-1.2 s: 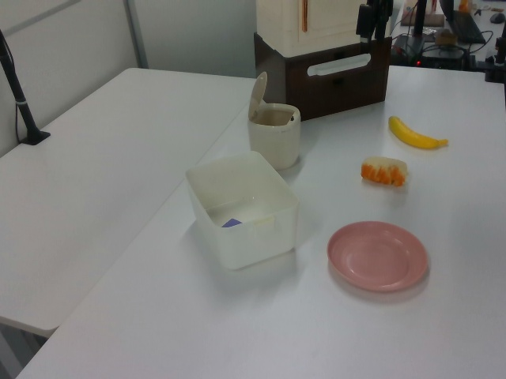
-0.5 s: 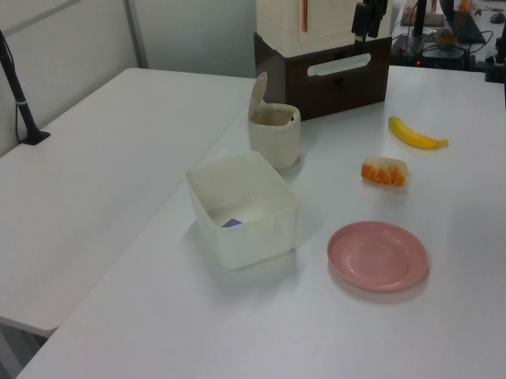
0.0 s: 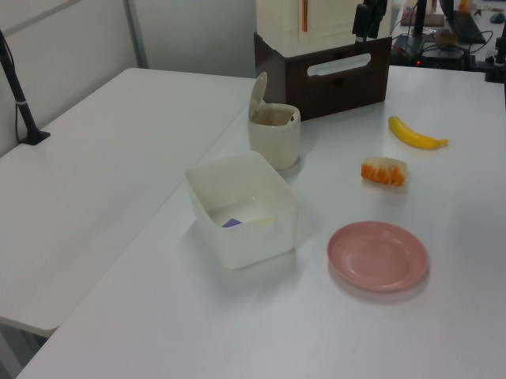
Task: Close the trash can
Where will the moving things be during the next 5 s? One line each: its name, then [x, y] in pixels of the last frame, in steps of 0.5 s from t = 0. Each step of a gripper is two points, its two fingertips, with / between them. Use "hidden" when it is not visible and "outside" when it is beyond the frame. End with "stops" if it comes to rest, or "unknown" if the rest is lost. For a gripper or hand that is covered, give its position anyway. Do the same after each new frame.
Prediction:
gripper: [371, 39]/[359, 52] [371, 39]/[359, 52] [371, 39]/[359, 52] [363, 41]/[352, 53] [308, 59]/[307, 60] [273, 50]/[273, 49] [249, 52]/[249, 52] [248, 71]/[248, 71] [271, 93]/[271, 93] [281, 104]/[281, 104] [288, 114]/[288, 114]

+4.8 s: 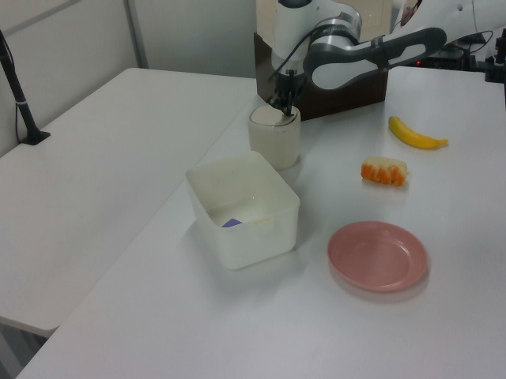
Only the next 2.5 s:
gripper: [285, 111]/[285, 112] [291, 114]/[291, 114] [282, 72]/[282, 72] [340, 71]/[340, 71] [379, 55]/[377, 57] [381, 41]/[369, 53]

